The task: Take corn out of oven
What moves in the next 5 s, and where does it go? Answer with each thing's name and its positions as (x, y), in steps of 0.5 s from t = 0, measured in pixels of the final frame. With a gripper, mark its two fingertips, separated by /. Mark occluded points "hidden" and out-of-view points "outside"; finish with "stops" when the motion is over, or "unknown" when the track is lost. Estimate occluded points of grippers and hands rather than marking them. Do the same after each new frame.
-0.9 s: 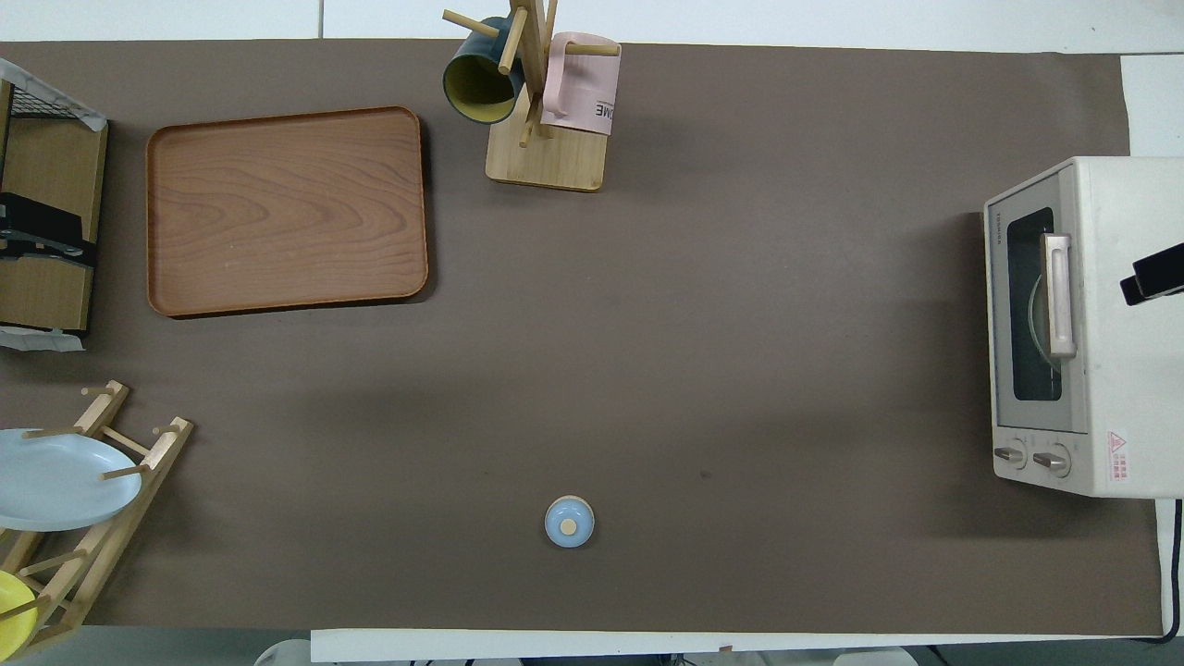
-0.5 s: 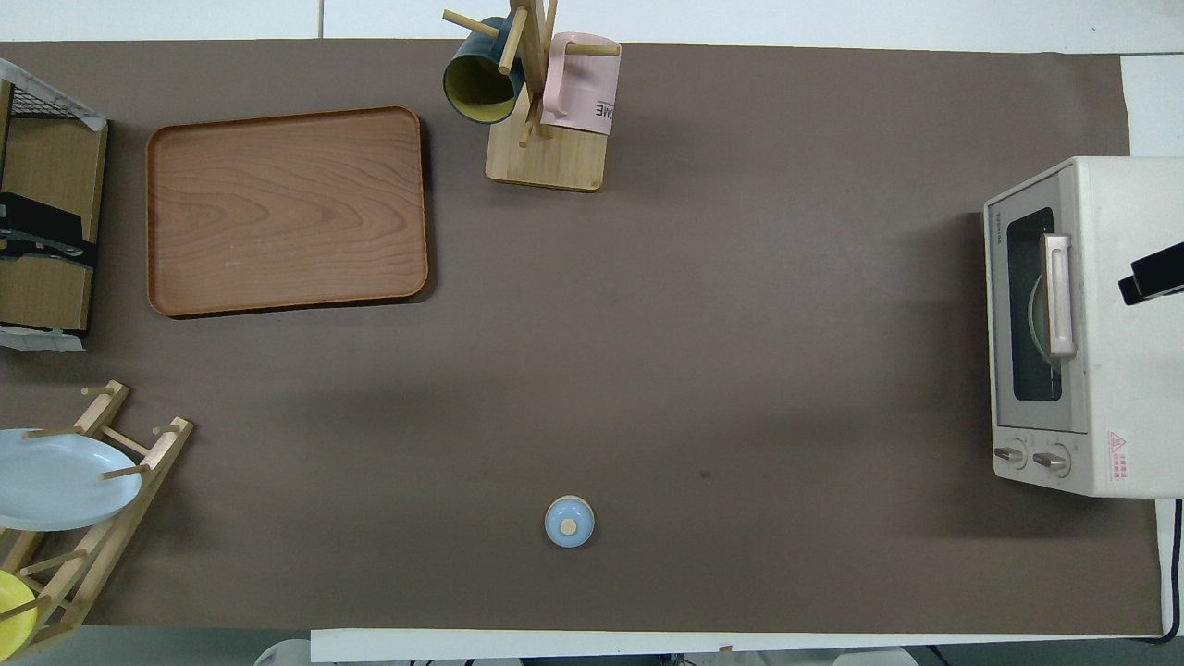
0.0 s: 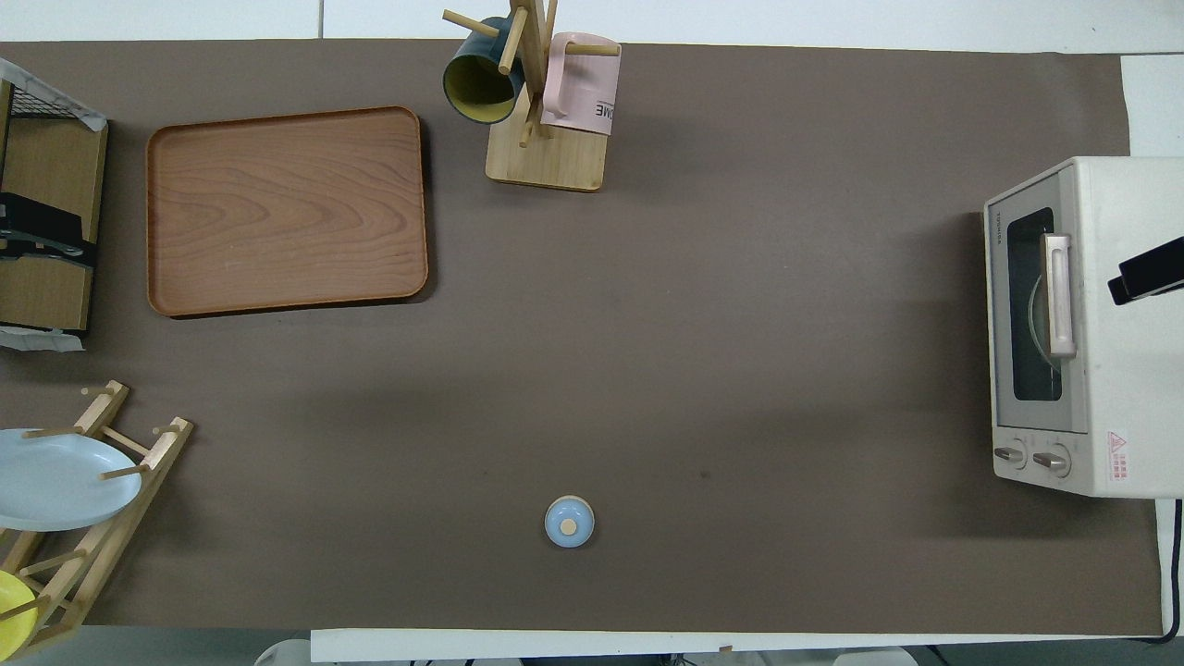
toaster oven door with glass window: (1036, 302) (1036, 302) (1036, 302) (1013, 303) (963, 307) (932, 314) stops
light green plate: hidden hidden hidden hidden (1036, 320) (1036, 320) hidden hidden hidden (977, 296) (713, 325)
yellow corn cob: hidden hidden hidden hidden (1029, 340) (1029, 340) hidden hidden hidden hidden (677, 342)
robot's right gripper: outside/(1122, 290) (1054, 276)/(1049, 277) (1077, 283)/(1076, 283) (1042, 287)/(1042, 287) (910, 290)/(909, 290) (845, 278)/(843, 278) (939, 285)/(894, 286) (970, 307)/(926, 308) (965, 314)/(951, 316) (877, 308)/(875, 308) (643, 326)/(642, 326)

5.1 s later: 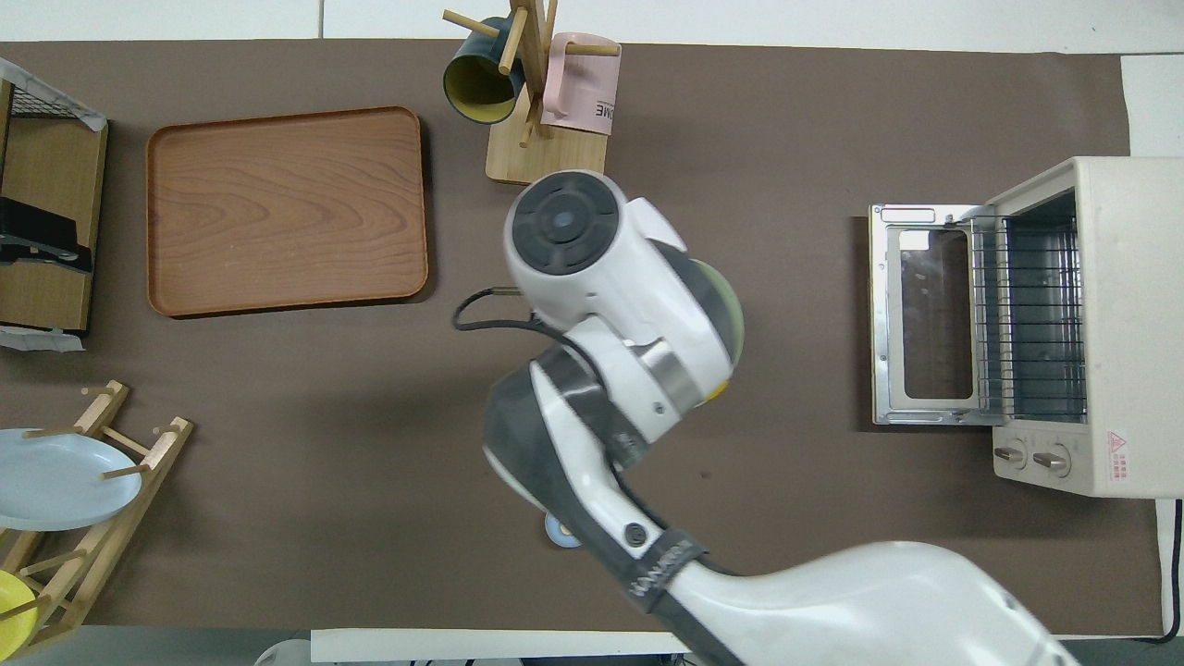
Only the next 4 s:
toaster oven door with glass window: (932, 314) (932, 314) (932, 314) (932, 314) (932, 314) (965, 307) (1030, 300) stops
light green plate: (670, 329) (588, 341) stops
yellow corn cob: (677, 342) (591, 344) (581, 344) (581, 344) (582, 347) (546, 308) (360, 206) (316, 196) (318, 196)
robot's left gripper: (76, 259)/outside (72, 265)/outside (243, 253)/(151, 272) (532, 313)/(472, 355) (587, 328)/(538, 367) (564, 303)/(532, 323) (361, 197)/(321, 200) (315, 199)/(245, 198) (47, 239)/outside
robot's right gripper: (604, 332)/(602, 332) (543, 326)/(520, 321) (767, 257)/(738, 254) (847, 310)/(846, 310) (866, 313)/(865, 313) (895, 304)/(894, 304) (1082, 281)/(1076, 282) outside/(1106, 249) outside/(1081, 266)

